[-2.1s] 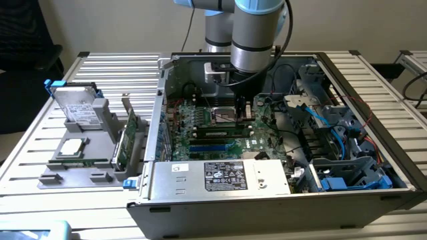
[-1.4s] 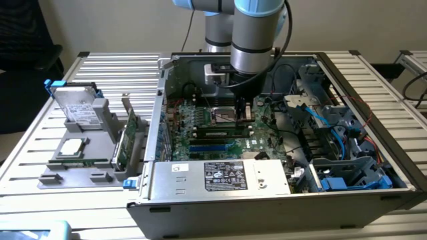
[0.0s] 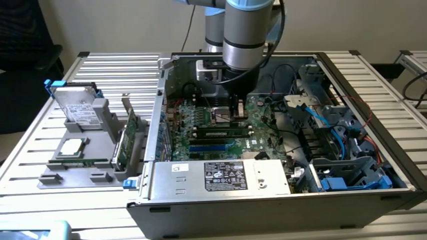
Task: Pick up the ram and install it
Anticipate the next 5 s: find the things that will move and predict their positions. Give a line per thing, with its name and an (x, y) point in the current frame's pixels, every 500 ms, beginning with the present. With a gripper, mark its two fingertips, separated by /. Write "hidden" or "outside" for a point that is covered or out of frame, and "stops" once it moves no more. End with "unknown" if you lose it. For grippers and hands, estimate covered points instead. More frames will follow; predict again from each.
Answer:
gripper: (232, 127)/(232, 127) (225, 127)/(225, 127) (219, 127)/(219, 128) (212, 128)/(212, 128) (211, 128)/(211, 128) (209, 128)/(209, 128) (209, 129)/(209, 129) (209, 130)/(209, 130) (209, 131)/(209, 131) (210, 131)/(210, 131) (215, 126)/(215, 127)

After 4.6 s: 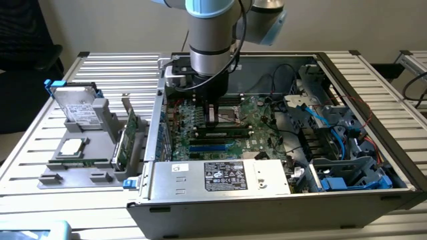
gripper: (210, 130)/(210, 130) (216, 126)/(216, 126) (223, 124)/(223, 124) stops

